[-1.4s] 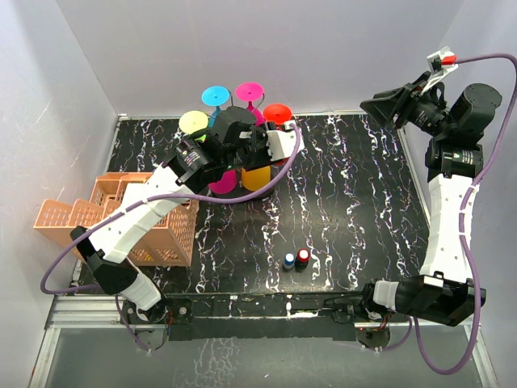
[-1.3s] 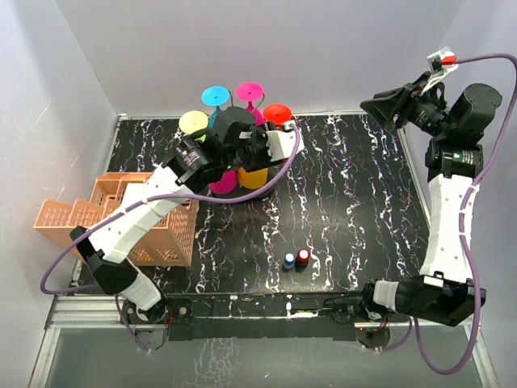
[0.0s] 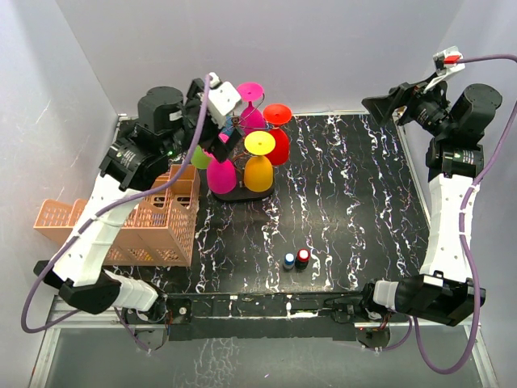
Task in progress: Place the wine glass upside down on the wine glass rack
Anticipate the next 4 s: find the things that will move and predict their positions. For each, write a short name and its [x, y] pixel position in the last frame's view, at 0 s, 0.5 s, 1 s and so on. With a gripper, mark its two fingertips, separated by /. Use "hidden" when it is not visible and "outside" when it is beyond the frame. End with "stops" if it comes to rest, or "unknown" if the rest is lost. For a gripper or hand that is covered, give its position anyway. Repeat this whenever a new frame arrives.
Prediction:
robot's left gripper: [217, 107]/[241, 137] [148, 89]/[187, 100] [109, 105]/[151, 106] [109, 116]/[148, 115] [118, 119]/[155, 119] [117, 121]/[155, 121] [115, 125]/[153, 125] [115, 129]/[153, 130] [115, 130]/[153, 130]
robot's right gripper: [364, 99]/[390, 89] [371, 94]/[398, 91] [345, 97]/[375, 91] [351, 113]/[383, 103] [366, 124]/[401, 112] [374, 121]/[411, 112] [376, 122]/[413, 112] stops

